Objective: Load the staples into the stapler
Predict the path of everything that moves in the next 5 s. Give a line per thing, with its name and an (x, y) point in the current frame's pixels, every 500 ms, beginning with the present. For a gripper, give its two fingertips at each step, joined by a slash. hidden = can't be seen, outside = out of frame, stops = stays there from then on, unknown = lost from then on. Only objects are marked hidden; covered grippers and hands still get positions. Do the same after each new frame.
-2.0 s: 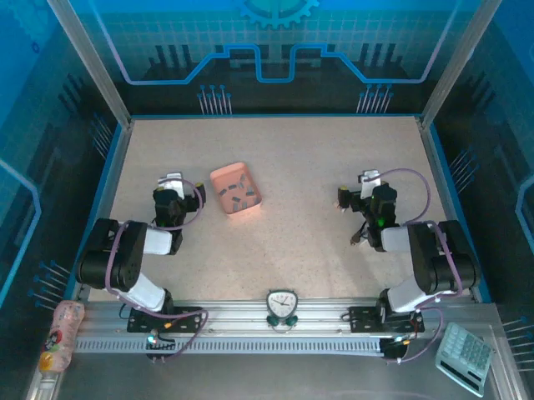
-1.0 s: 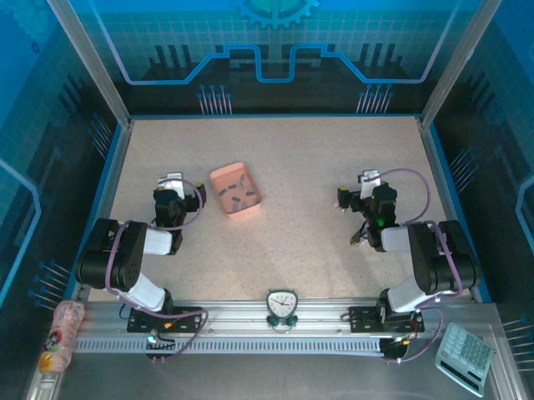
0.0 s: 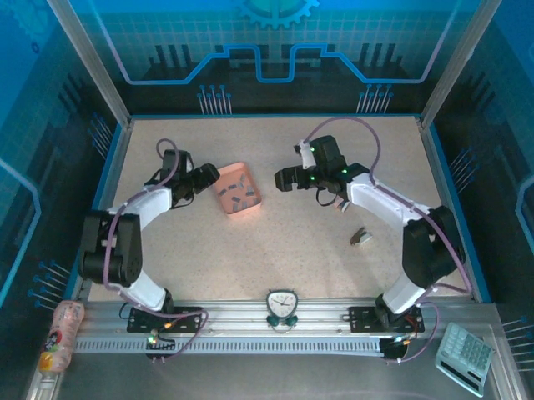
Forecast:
pink tray of staples: (235, 188) (246, 190) (254, 192) (260, 193) stops
pink and white stapler: (344, 202) (344, 202) (344, 202) (344, 202) (344, 202) (344, 202) (343, 201) (338, 201) (323, 201) (305, 201) (295, 201)
robot's left gripper: (198, 187)/(215, 175) (218, 184)/(233, 174) (241, 189)/(256, 182) (234, 191)/(251, 182) (227, 194)/(245, 186) (227, 196)/(245, 188) (227, 198)/(245, 190) (230, 191)/(248, 185) (264, 205)/(277, 205) (277, 208)/(288, 212) (282, 202)/(293, 207)
robot's right gripper: (279, 179)/(304, 174) (278, 179)/(301, 178) (291, 179)/(312, 181) (339, 196)/(361, 201) (340, 205)/(358, 209) (336, 202)/(352, 205) (334, 202)/(347, 205) (333, 203)/(343, 205) (294, 196)/(303, 198) (289, 190)/(296, 195) (288, 195)/(296, 199)

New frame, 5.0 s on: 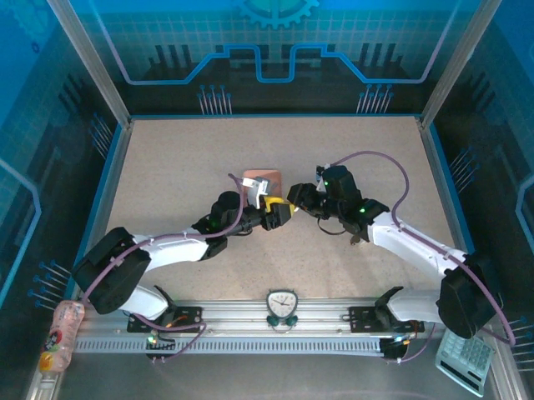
pink and white stapler: (295, 201) (294, 200) (288, 193) (285, 190) (284, 190) (283, 195) (281, 201) (281, 199) (281, 197) (281, 192) (280, 196)
robot's left gripper: (282, 202)/(293, 207) (289, 203)/(291, 204) (281, 198)/(283, 199) (279, 197)/(281, 197) (278, 197)/(280, 198) (276, 201)/(278, 201) (273, 207)/(275, 207) (275, 204)/(277, 203) (275, 203)/(277, 202) (278, 211)/(280, 210) (275, 217)/(278, 216)
robot's right gripper: (288, 195)/(296, 199) (287, 193)/(296, 198) (303, 197)/(316, 197) (291, 206)/(302, 203) (285, 205)/(295, 202) (302, 192)/(312, 192) (302, 196)/(314, 190) (281, 217)/(292, 209) (291, 202)/(301, 198) (293, 185)/(303, 182) (291, 183)/(302, 178)

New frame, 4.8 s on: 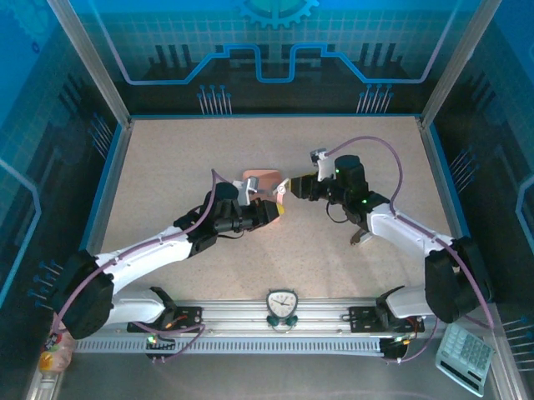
pink and white stapler: (282, 192) (276, 203) (277, 210) (279, 215) (280, 217) (280, 205) (276, 205) (275, 205) (274, 204) (274, 203) (297, 203)
robot's left gripper: (279, 213)/(281, 212) (269, 219)/(271, 218) (275, 226)/(277, 226) (276, 229)/(279, 229) (276, 230)/(278, 230) (262, 210)/(277, 210) (253, 195)/(269, 196) (256, 192)/(270, 192) (259, 196)/(270, 195) (265, 192)/(269, 191) (297, 185)/(302, 186)
robot's right gripper: (290, 181)/(300, 178) (293, 196)/(305, 187) (283, 222)/(284, 202) (285, 224)/(281, 206) (285, 217)/(283, 210) (284, 205)/(286, 198) (276, 209)/(279, 205) (269, 207)/(272, 203) (268, 206)/(271, 202) (267, 208)/(275, 199) (322, 191)/(338, 190)

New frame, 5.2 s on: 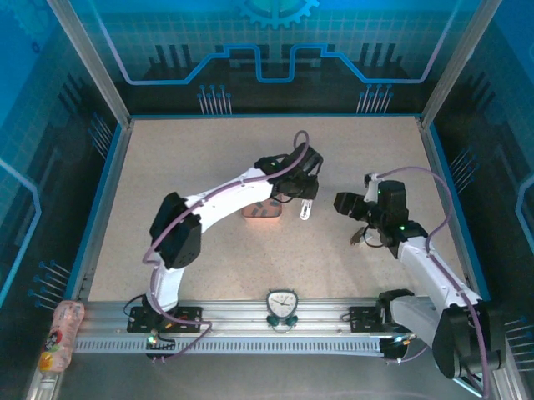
brown and beige stapler: (360, 237) (360, 237) (360, 237) (360, 237) (360, 237) (360, 237) (359, 237) (355, 236) (331, 212) (297, 202) (281, 199)
robot's left gripper: (306, 189)/(310, 190) (307, 190)/(311, 191) (298, 195)/(303, 195) (297, 194)/(303, 194) (293, 189)/(310, 189) (280, 176)/(301, 176) (271, 186)/(291, 185) (267, 187)/(287, 186) (261, 188)/(278, 184) (269, 185)/(281, 184) (274, 197)/(282, 198)
robot's right gripper: (337, 197)/(353, 200) (339, 206)/(356, 211) (338, 208)/(353, 213) (336, 209)/(352, 214) (339, 207)/(355, 213) (354, 229)/(374, 235) (352, 233)/(369, 239) (349, 234)/(360, 237) (329, 206)/(339, 206) (286, 204)/(293, 196) (276, 202)/(283, 192)

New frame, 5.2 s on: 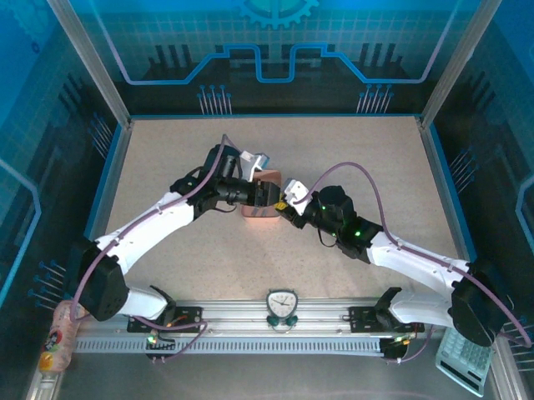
brown and beige stapler: (280, 199) (283, 201) (285, 209) (286, 218) (286, 222) (285, 222) (284, 222) (284, 222) (286, 221) (292, 210) (300, 198)
robot's left gripper: (275, 196)/(283, 197) (279, 198)/(282, 199) (283, 207)/(284, 211) (283, 215)/(283, 220) (280, 213)/(280, 227) (281, 219)/(280, 231) (279, 222)/(279, 225) (278, 222)/(279, 226) (278, 219)/(279, 224) (280, 219)/(281, 224) (284, 206)/(286, 210)
robot's right gripper: (277, 201)/(283, 191) (278, 204)/(288, 190) (293, 220)/(300, 203) (285, 224)/(287, 213) (288, 222)/(289, 217) (288, 223)/(288, 217) (288, 221)/(294, 202) (280, 222)/(293, 207) (292, 214)/(305, 204) (314, 208)/(328, 206) (316, 196)/(324, 198)

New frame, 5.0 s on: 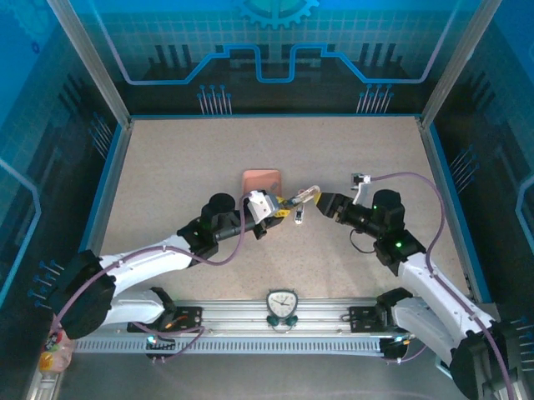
brown and beige stapler: (300, 198) (301, 197) (305, 202) (306, 207) (304, 209) (303, 209) (294, 194) (292, 193) (291, 192) (298, 187) (322, 198)
robot's left gripper: (284, 206)/(286, 210) (287, 203)/(289, 207) (283, 202)/(294, 222) (289, 217)/(296, 234) (299, 220)/(303, 229) (299, 218)/(301, 222) (291, 204)/(294, 207) (287, 204)/(291, 207) (286, 204)/(290, 206) (278, 201)/(294, 210) (249, 191)/(269, 195)
robot's right gripper: (315, 196)/(324, 198) (309, 189)/(312, 191) (315, 189)/(318, 188) (308, 204)/(310, 201) (307, 206)/(309, 201) (307, 205)/(314, 189) (304, 203)/(316, 197) (289, 198)/(302, 194) (292, 189)/(296, 188) (301, 182)/(306, 181) (323, 188)/(329, 188)

